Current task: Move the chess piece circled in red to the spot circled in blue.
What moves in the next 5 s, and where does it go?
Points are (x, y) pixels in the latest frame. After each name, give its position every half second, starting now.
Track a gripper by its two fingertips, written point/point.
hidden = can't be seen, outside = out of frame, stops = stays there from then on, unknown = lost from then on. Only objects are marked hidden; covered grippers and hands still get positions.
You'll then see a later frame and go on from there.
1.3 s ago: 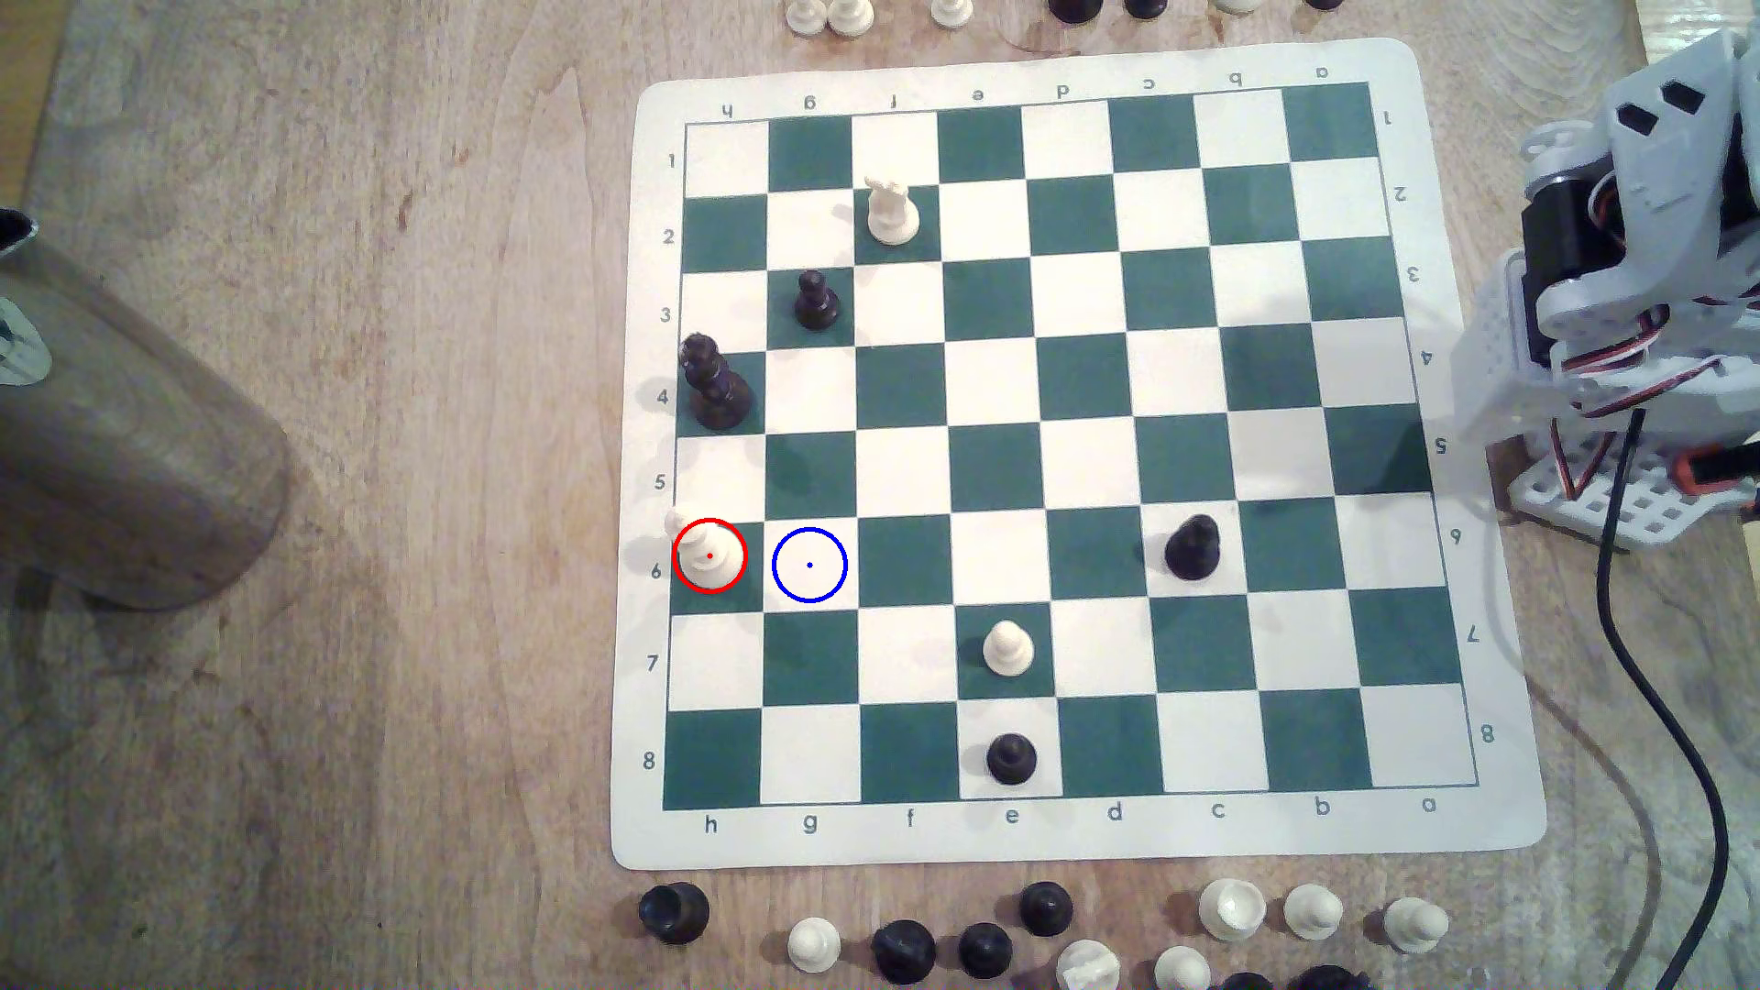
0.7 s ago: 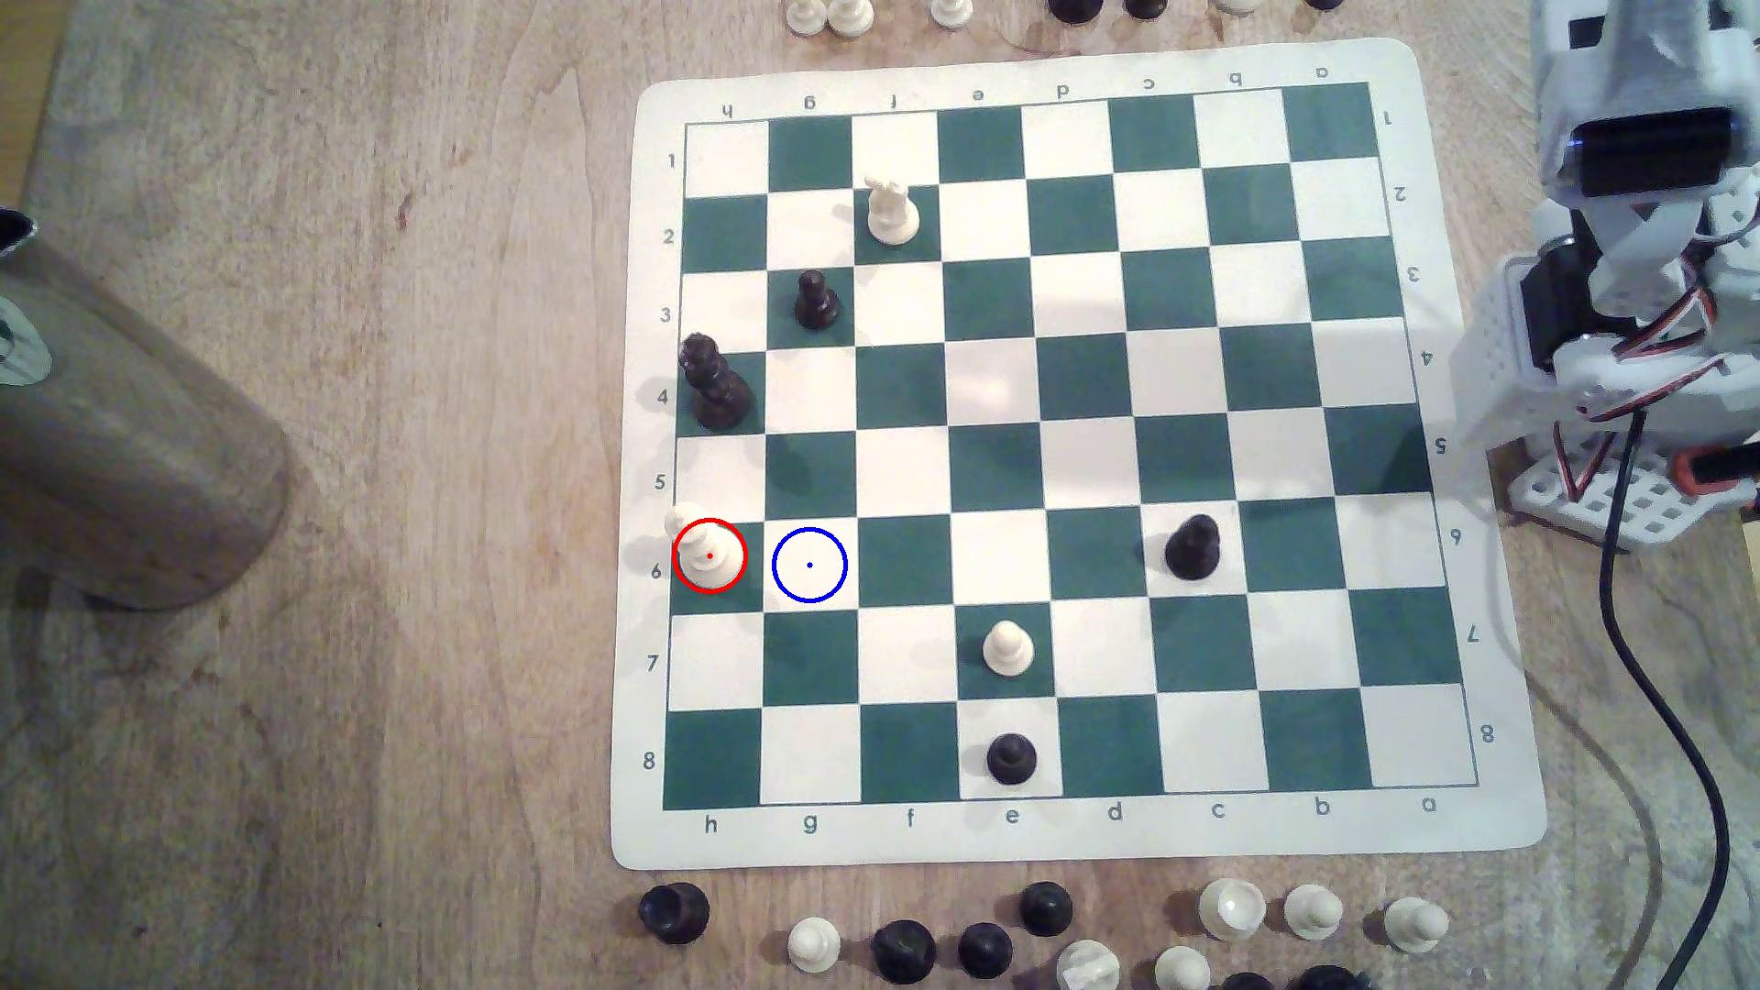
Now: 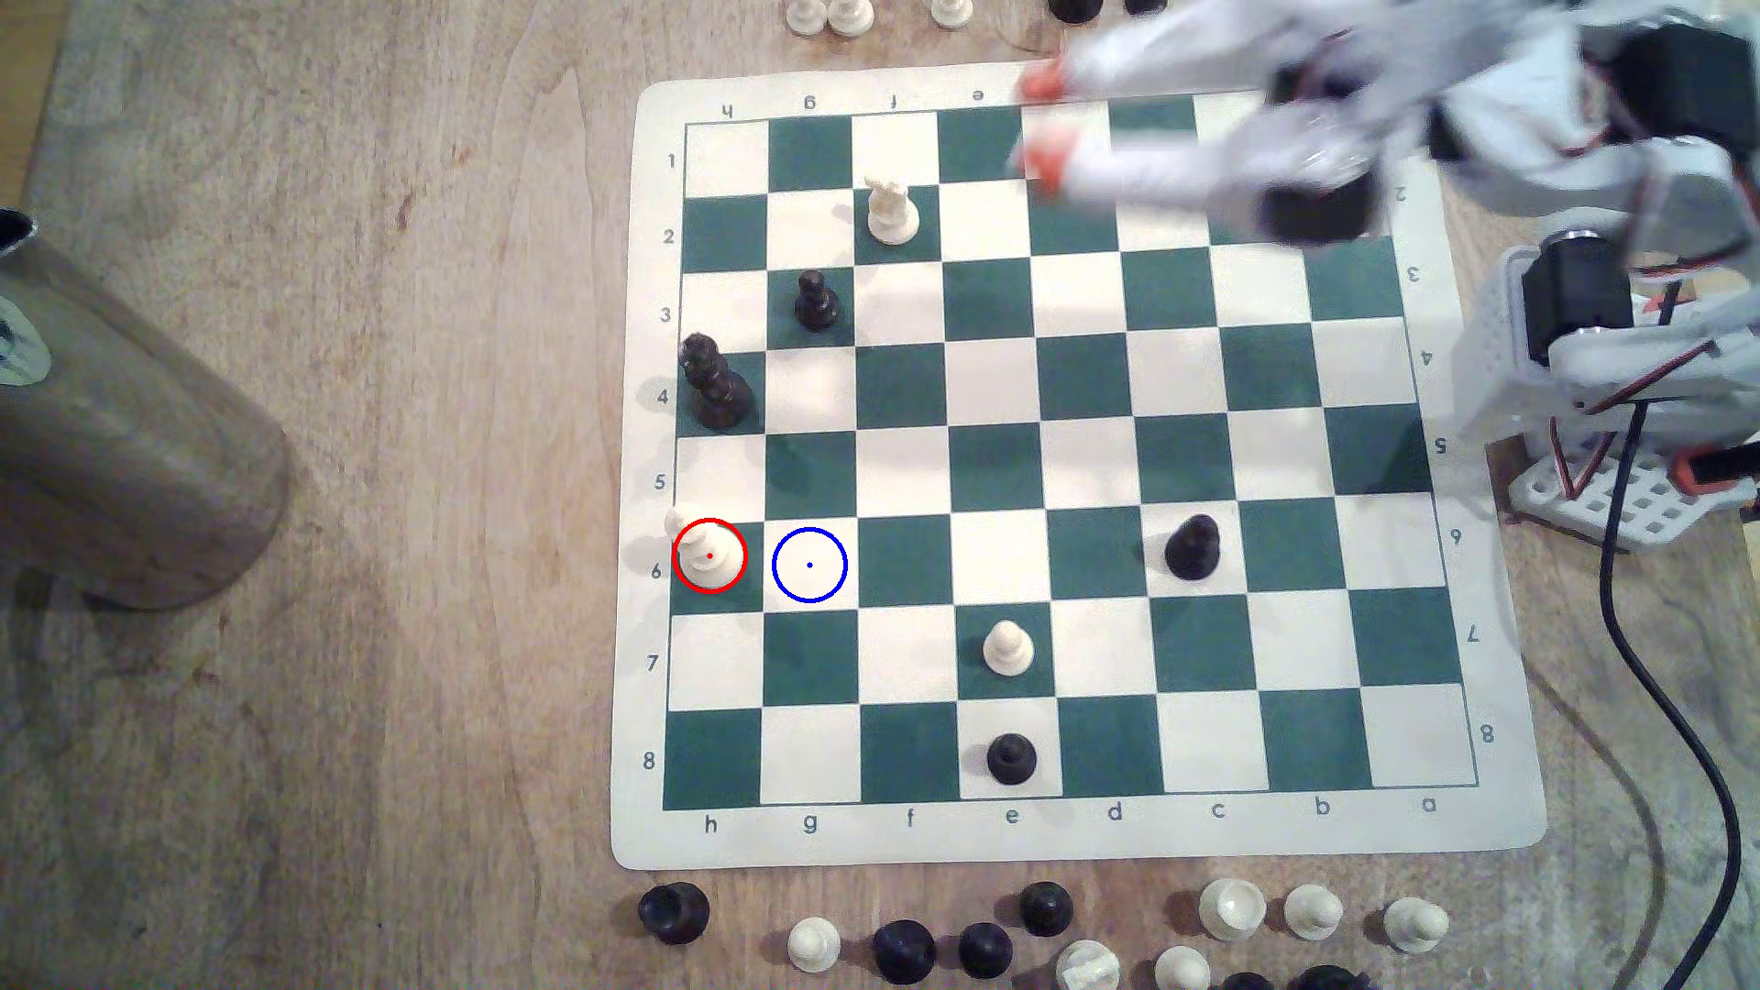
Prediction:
tall white chess piece: (704, 547) (704, 547) (704, 547) (704, 547) (704, 547) (704, 547) (704, 547) (698, 550) (690, 554) (762, 551) (801, 550)
gripper: (1011, 116)/(1011, 152) (895, 321)/(909, 386) (777, 434)/(792, 498) (733, 473)/(748, 539) (688, 481)/(699, 539) (668, 512)/(678, 570) (672, 515)/(681, 564) (678, 517)/(682, 540) (663, 527)/(667, 550) (722, 528)/(728, 552) (777, 528)/(784, 552)

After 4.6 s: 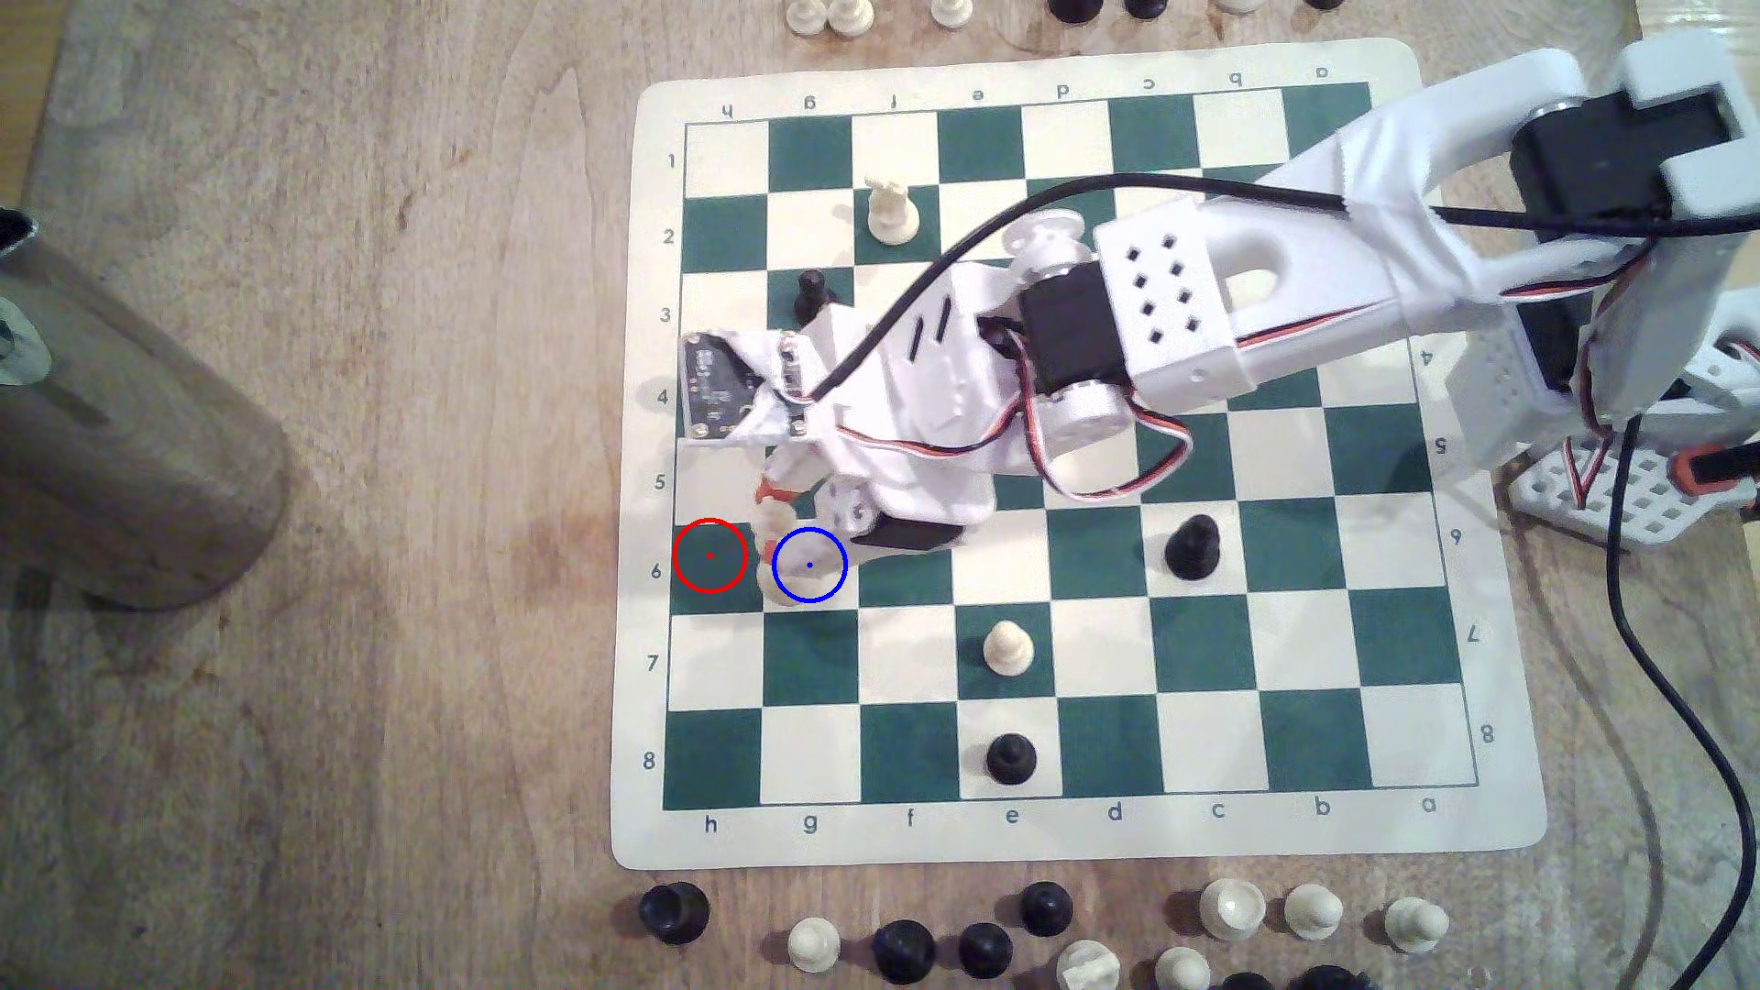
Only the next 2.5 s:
gripper: (756, 527)/(762, 551) (777, 526)/(783, 550) (771, 521)/(776, 544) (774, 525)/(789, 583) (838, 532)/(868, 638) (1005, 458)/(1037, 558)

